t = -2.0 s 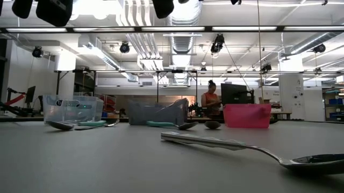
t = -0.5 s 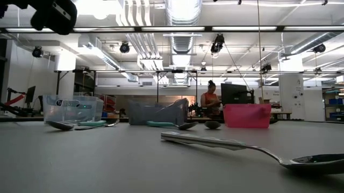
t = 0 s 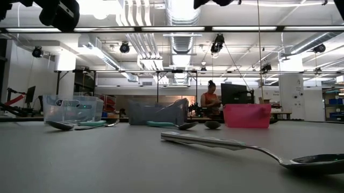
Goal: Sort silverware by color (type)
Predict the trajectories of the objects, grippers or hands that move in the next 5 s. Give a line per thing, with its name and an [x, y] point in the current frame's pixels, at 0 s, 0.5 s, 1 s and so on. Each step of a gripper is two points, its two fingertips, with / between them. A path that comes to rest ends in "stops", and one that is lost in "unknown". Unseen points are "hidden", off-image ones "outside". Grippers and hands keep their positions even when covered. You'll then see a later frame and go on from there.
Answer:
slim metal spoon: hidden hidden hidden [116, 38] [130, 65] [121, 65] [116, 62] [112, 56] [107, 45] [105, 42] [105, 41]
robot's left gripper: outside outside outside [100, 17]/[97, 9] [99, 33]/[101, 26] [100, 47]/[103, 40] [104, 49]/[109, 44] [107, 51]/[113, 48] [111, 53]/[118, 50] [115, 46]/[123, 44] [120, 31]/[128, 29]
robot's right gripper: outside outside outside [110, 6]/[110, 6] [124, 36]/[124, 36] [125, 35]/[125, 35] [126, 34]/[126, 34] [125, 31]/[125, 31] [121, 19]/[121, 19] [121, 16]/[121, 16] [121, 16]/[121, 16]

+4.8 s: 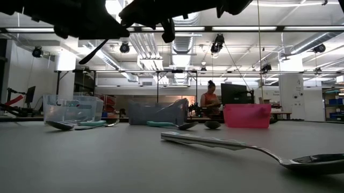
slim metal spoon: [105, 41] [105, 41] [105, 41] [105, 39] [105, 37] [105, 35] [94, 32] [90, 30] [82, 43] [69, 62] [66, 78]
robot's left gripper: [119, 36]/[127, 34] [122, 30]/[126, 29] [123, 30]/[123, 30] [125, 30]/[125, 30] [124, 30]/[124, 30] [120, 29]/[120, 29] [106, 26]/[106, 26] [104, 24]/[104, 24] [98, 34]/[98, 34] [79, 64]/[79, 64] [79, 81]/[79, 81]
robot's right gripper: [121, 16]/[121, 16] [121, 16]/[121, 16] [121, 16]/[121, 16] [120, 15]/[122, 18] [118, 14]/[125, 22] [122, 2]/[130, 11] outside/[142, 1] outside/[147, 5] [153, 3]/[158, 9] [154, 7]/[159, 14] [157, 15]/[161, 21]

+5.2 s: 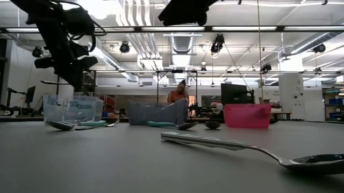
slim metal spoon: [67, 84] [66, 90] [67, 95] [68, 99] [68, 105] [68, 112] [68, 117] stops
robot's left gripper: [78, 88]/[78, 88] [77, 93]/[77, 93] [76, 99]/[76, 99] [78, 104]/[78, 104] [77, 109]/[77, 109] [79, 110]/[80, 110] [81, 102]/[82, 102] [95, 62]/[96, 62] [88, 46]/[88, 46] [90, 49]/[90, 49] [93, 46]/[93, 46]
robot's right gripper: [159, 19]/[163, 24] [173, 40]/[175, 41] [174, 41]/[175, 42] [174, 44]/[176, 44] [175, 44]/[176, 45] [175, 45]/[176, 45] [173, 43]/[175, 44] [174, 45]/[178, 49] [168, 27]/[173, 36] [177, 23]/[181, 33] [203, 51]/[209, 59]

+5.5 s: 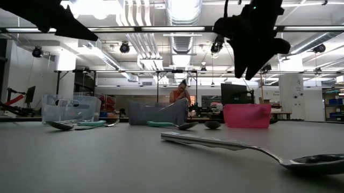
metal spoon with thick patterned handle: [261, 152] [261, 152] [261, 152] [261, 152] [261, 152] [261, 152] [261, 152] [261, 152] [260, 151] [259, 140] [259, 131]
robot's left gripper: [96, 38]/[96, 38] [96, 35]/[97, 35] [97, 33]/[98, 33] [98, 33]/[98, 33] [98, 32]/[98, 32] [99, 30]/[99, 30] stops
robot's right gripper: [239, 78]/[248, 80] [212, 76]/[219, 79] [208, 81]/[215, 85] [203, 84]/[210, 90] [197, 63]/[204, 74] [209, 65]/[211, 79] [257, 89]/[249, 95] [166, 78]/[175, 87] [184, 143]/[193, 143] [221, 146]/[213, 141] [217, 110]/[209, 104]

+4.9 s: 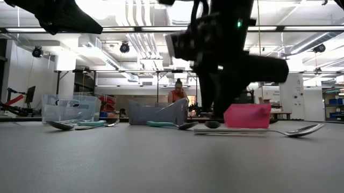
metal spoon with thick patterned handle: [259, 131] [260, 131] [260, 132] [265, 133] [287, 133] [287, 133] [290, 132] [241, 108] [205, 85] [177, 64] [148, 43]
robot's left gripper: [101, 30]/[101, 30] [101, 30]/[101, 30] [101, 30]/[101, 30] [101, 30]/[101, 30] [101, 31]/[101, 30] [100, 33]/[100, 32] [99, 34]/[99, 34] [100, 32]/[100, 32] [105, 28]/[106, 26] [120, 15]/[124, 8] [126, 9]/[130, 1]
robot's right gripper: [218, 118]/[209, 111] [226, 63]/[222, 66] [319, 114]/[304, 112] [316, 140]/[304, 134] [277, 113]/[276, 110] [273, 126]/[283, 127] [278, 137]/[281, 137] [236, 112]/[236, 112] [166, 45]/[167, 45] [146, 29]/[146, 29] [134, 30]/[134, 30]

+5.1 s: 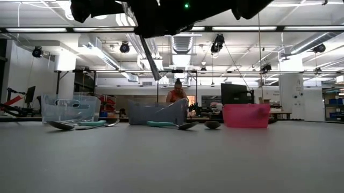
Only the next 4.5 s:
metal spoon with thick patterned handle: [142, 39] [145, 43] [153, 52] [157, 66] [165, 74] [170, 77] [166, 68] [164, 64] stops
robot's left gripper: [126, 9]/[130, 1] [121, 11]/[126, 6] [108, 8]/[113, 5] [106, 5]/[110, 4] [107, 14]/[111, 14] [113, 53]/[118, 50] [125, 54]/[128, 49] [138, 56]/[142, 51] [144, 55]/[144, 54] [143, 50]/[144, 50]
robot's right gripper: [137, 32]/[138, 32] [139, 41]/[139, 40] [147, 42]/[147, 42] [154, 75]/[154, 74] [171, 86]/[171, 86] [167, 79]/[167, 79] [163, 66]/[163, 66] [161, 65]/[161, 64] [160, 64]/[160, 64] [160, 66]/[160, 62]

